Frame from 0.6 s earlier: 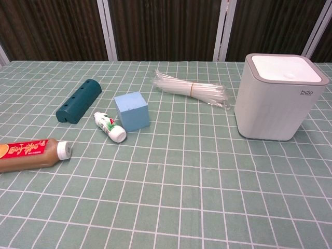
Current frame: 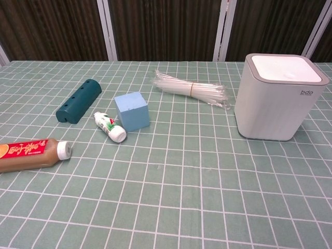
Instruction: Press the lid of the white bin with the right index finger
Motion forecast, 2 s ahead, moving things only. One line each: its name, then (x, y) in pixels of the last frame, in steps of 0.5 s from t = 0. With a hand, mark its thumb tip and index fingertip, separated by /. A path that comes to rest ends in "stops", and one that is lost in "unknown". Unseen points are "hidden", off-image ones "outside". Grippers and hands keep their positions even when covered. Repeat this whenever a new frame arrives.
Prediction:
right black robot hand: outside outside outside (331, 96)/(301, 69) (329, 101)/(295, 72)

